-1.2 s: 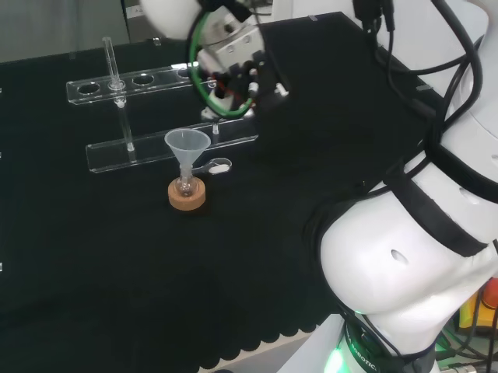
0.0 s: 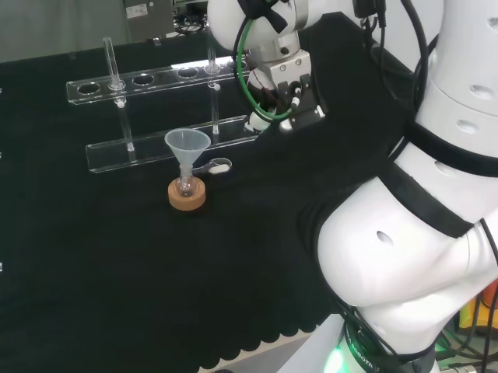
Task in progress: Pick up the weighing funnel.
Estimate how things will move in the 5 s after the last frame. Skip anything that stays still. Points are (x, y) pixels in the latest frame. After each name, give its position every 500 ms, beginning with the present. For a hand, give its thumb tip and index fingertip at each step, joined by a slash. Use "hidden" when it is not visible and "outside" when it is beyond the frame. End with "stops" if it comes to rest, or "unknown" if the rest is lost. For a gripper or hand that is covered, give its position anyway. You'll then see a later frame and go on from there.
five-fingered robot hand: (248, 130)/(252, 105) (246, 144)/(248, 119) (240, 153)/(240, 128) (233, 161)/(232, 136) (227, 166)/(225, 141) (222, 169)/(221, 145) (220, 172)/(218, 148) (218, 174)/(217, 151) (217, 176)/(216, 154) stops

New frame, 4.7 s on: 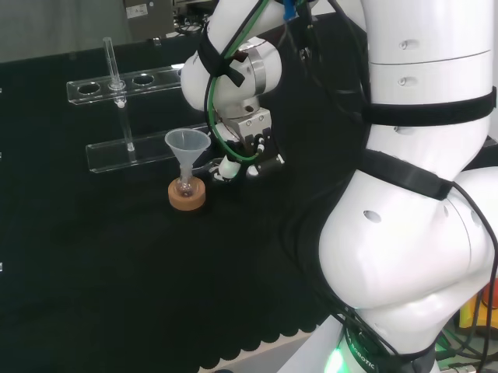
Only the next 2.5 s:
clear glass weighing funnel with white powder: (215, 166) (215, 166) (215, 166) (214, 166) (216, 163) (225, 149)
five-fingered robot hand: (216, 178)/(216, 156) (216, 178)/(216, 157) (216, 177)/(217, 159) (216, 176)/(217, 159) (217, 173)/(219, 157) (226, 160)/(228, 143)

